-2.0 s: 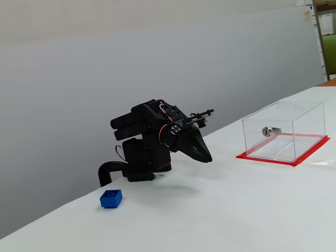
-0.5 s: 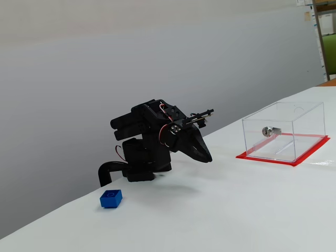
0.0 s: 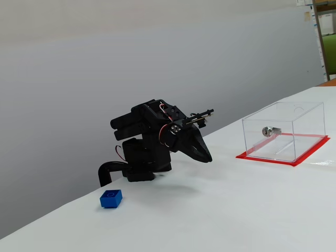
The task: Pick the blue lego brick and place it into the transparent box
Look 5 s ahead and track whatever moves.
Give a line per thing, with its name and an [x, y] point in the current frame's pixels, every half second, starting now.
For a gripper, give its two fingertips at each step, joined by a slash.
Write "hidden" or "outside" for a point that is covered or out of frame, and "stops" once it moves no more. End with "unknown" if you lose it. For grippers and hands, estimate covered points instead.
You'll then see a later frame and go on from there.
gripper: [208, 172]/[208, 172] [208, 172]/[208, 172] [208, 172]/[208, 172] [208, 172]/[208, 172] [208, 172]/[208, 172] [208, 172]/[208, 172] [206, 173]/[206, 173] [209, 165]/[209, 165] [214, 139]/[214, 139] [227, 125]/[227, 125] [214, 130]/[214, 130]

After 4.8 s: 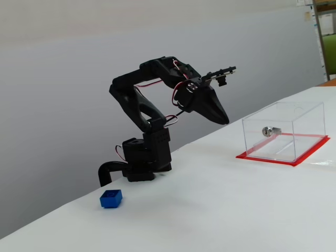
gripper: [225, 126]/[225, 126] [192, 129]/[192, 129] [163, 144]/[163, 144] [135, 154]/[135, 154] [124, 163]/[124, 163] [110, 179]/[110, 179] [102, 181]/[102, 181] [108, 183]/[92, 185] [119, 187]/[102, 190] [113, 193]/[96, 195] [119, 196]/[102, 198]

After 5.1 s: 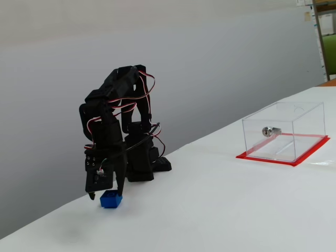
blue lego brick: [111, 199] [111, 199] [113, 199] [114, 194] [124, 177] [148, 149] [185, 125] [226, 102] [260, 83] [269, 81] [280, 80]
gripper: [119, 196]/[102, 198] [124, 200]/[107, 202] [124, 200]/[112, 201] [125, 199]/[115, 201] [130, 179]/[119, 180] [154, 153]/[142, 155] [203, 122]/[193, 126] [245, 97]/[239, 100] [264, 84]/[263, 87] [271, 82]/[272, 84] [282, 82]/[285, 84]

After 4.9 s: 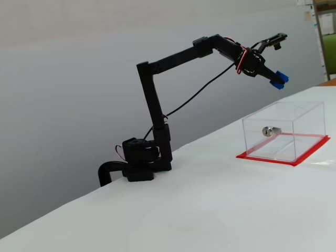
blue lego brick: [279, 80] [282, 83] [284, 121] [285, 140] stops
gripper: [281, 80]/[283, 82] [284, 84]/[287, 86] [284, 84]/[288, 87] [284, 84]/[288, 86] [278, 73]/[278, 73] [259, 69]/[259, 69] [236, 78]/[236, 78] [216, 98]/[216, 98] [213, 143]/[213, 143] [208, 171]/[208, 171] [206, 174]/[205, 174]

